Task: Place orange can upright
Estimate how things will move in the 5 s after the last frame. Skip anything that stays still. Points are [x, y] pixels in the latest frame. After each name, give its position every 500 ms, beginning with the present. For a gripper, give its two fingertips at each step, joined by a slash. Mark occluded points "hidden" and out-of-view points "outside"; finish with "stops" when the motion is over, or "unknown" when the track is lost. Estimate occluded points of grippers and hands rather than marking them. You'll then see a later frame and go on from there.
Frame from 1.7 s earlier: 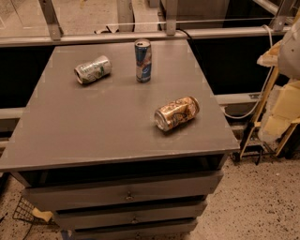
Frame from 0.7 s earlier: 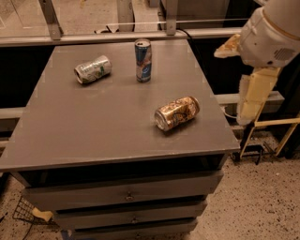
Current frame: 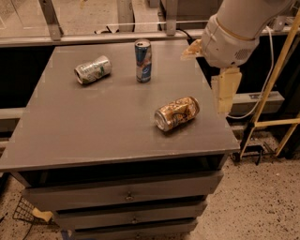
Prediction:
orange can: [177, 113] [177, 113] [177, 113] [177, 113] [177, 113] [177, 113] [175, 110] [172, 107] [170, 107] [175, 94] [180, 82]
robot gripper: [182, 57]/[222, 116] [176, 61]/[218, 114] [169, 66]/[214, 113] [164, 79]/[208, 124] [160, 90]/[204, 130] [166, 101]/[194, 130] [168, 100]/[188, 123] [166, 96]/[185, 119] [164, 96]/[183, 119] [166, 83]/[190, 102] [169, 70]/[196, 85]

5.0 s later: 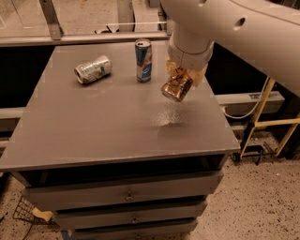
orange can: [180, 82] [184, 79] [188, 77] [190, 74] [187, 69] [184, 66] [183, 65] [182, 65] [177, 71] [175, 76] [174, 76]
robot gripper: [169, 70]/[196, 85] [172, 70]/[199, 81] [175, 69]/[203, 78] [177, 68]/[204, 73] [173, 65]/[199, 66] [170, 62]/[194, 60] [170, 58]/[192, 56] [169, 59]/[188, 53] [164, 69]/[184, 59] [161, 77]/[182, 63] [161, 77]/[182, 63]

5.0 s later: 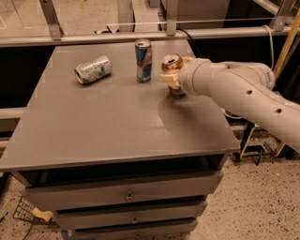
orange can: [174, 76] [174, 76] [174, 76] [174, 76] [174, 76] [171, 66] [168, 54] [166, 46] [168, 54] [170, 62] [171, 67]
robot gripper: [161, 77]/[182, 63] [161, 77]/[182, 63] [161, 77]/[182, 63] [161, 77]/[182, 63] [162, 77]/[182, 63] [157, 69]/[179, 53] [152, 58]/[176, 39] [149, 50]/[175, 31] [152, 56]/[176, 40] [156, 64]/[178, 49] [158, 69]/[179, 55]

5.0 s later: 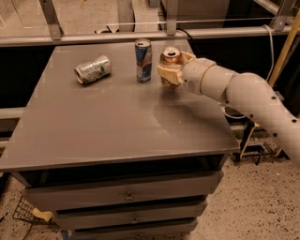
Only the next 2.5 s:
orange can: [171, 67] [171, 72] [171, 73] [171, 73] [169, 74] [173, 73]
robot gripper: [158, 69]/[179, 55] [159, 73]/[180, 60] [159, 74]/[180, 61] [158, 74]/[180, 61] [157, 75]/[178, 61] [149, 82]/[187, 56]

